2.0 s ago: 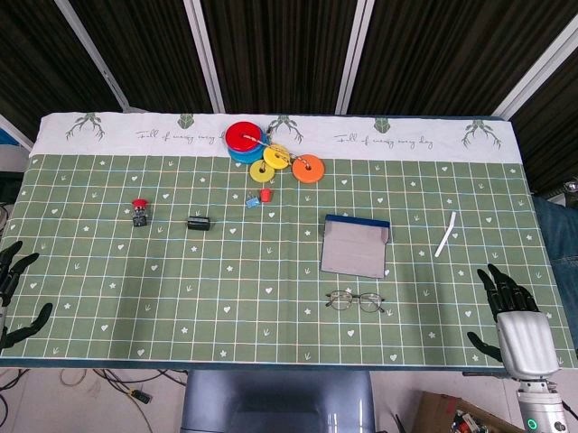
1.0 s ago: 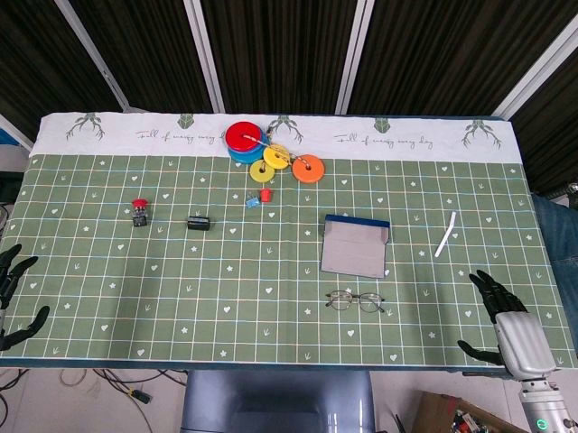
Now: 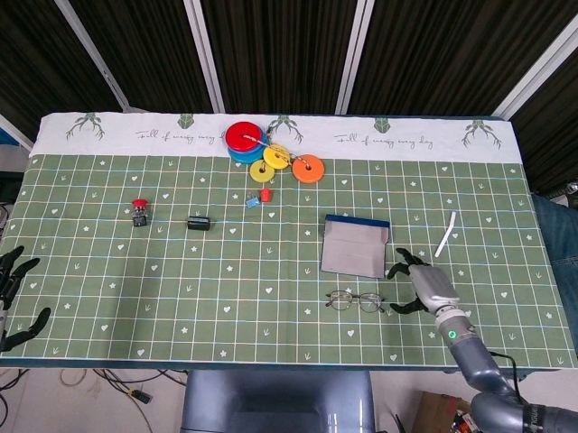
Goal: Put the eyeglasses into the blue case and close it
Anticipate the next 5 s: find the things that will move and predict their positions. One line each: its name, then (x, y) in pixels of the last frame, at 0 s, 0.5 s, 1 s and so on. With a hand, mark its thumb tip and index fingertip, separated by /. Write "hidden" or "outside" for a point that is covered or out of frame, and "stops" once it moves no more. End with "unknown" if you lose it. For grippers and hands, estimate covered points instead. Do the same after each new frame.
wire-frame eyeglasses: (355, 301) (355, 301) (355, 301) (355, 300) (355, 299) (355, 297) (356, 296) (356, 293) (355, 275) (357, 246) (358, 237)
right robot hand: (391, 305)/(388, 277) (367, 305)/(368, 285) (359, 300)/(361, 285) (356, 297)/(359, 287) (354, 294)/(358, 288) (355, 293)/(357, 289) (355, 294)/(357, 290) (355, 291)/(358, 287) (355, 273)/(356, 269) (357, 245)/(358, 240) (357, 236)/(358, 231)

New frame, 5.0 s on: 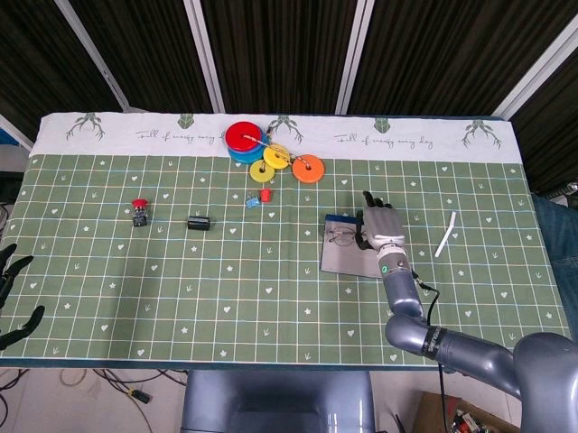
right robot hand: (357, 235)/(359, 231) (356, 234)/(358, 230) (355, 232)/(357, 228) (355, 236)/(357, 229) (356, 246)/(357, 224) (354, 255)/(350, 222) (359, 261)/(351, 236) (364, 259)/(356, 235) (369, 253)/(360, 230) (368, 256)/(361, 225) (362, 274)/(357, 227)

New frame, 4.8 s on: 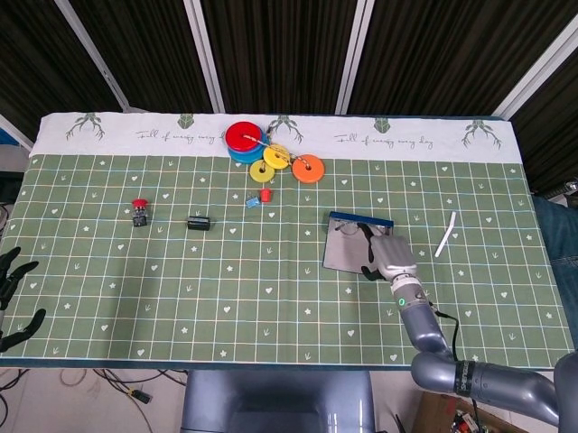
blue glasses case: (359, 244) (359, 244) (359, 244) (359, 244) (359, 244) (359, 243) (359, 242) (359, 236) (359, 227) stops
right robot hand: (363, 267)/(359, 224) (360, 284)/(354, 232) (360, 281)/(355, 234) (359, 279)/(356, 233) (359, 278)/(357, 234) (359, 274)/(357, 235) (363, 270)/(360, 237) (366, 264)/(360, 242) (364, 251)/(359, 230) (359, 246)/(355, 228) (356, 242)/(355, 235)

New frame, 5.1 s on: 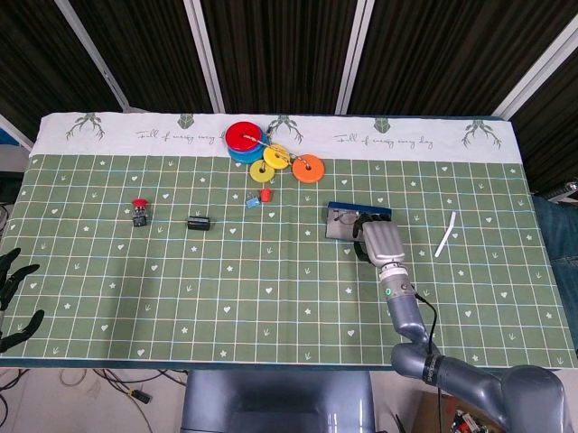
wire-frame eyeglasses: (360, 218) (360, 218) (357, 223) (346, 246) hidden hidden hidden hidden hidden hidden hidden
blue glasses case: (359, 223) (359, 224) (356, 226) (344, 245) (337, 250) stops
right robot hand: (356, 242)/(355, 236) (356, 244)/(356, 240) (354, 245)/(355, 242) (349, 262)/(348, 258) (341, 260)/(339, 253) (338, 253)/(336, 243) (338, 245)/(335, 235) (335, 243)/(328, 219) (341, 244)/(333, 208) (344, 262)/(337, 226) (343, 259)/(338, 232)

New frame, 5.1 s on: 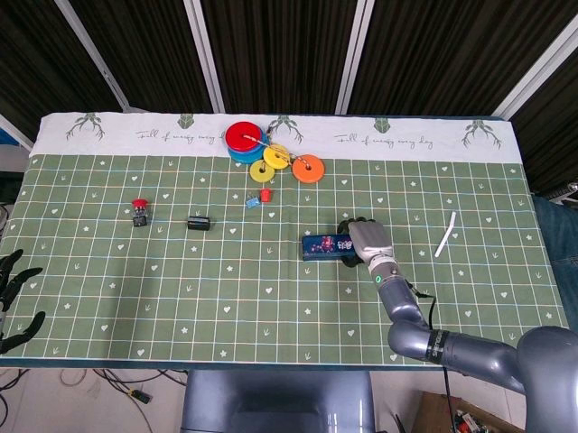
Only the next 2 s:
right robot hand: (342, 258)/(339, 233) (343, 258)/(340, 235) (347, 260)/(343, 236) (372, 273)/(367, 220) (426, 290)/(432, 228)

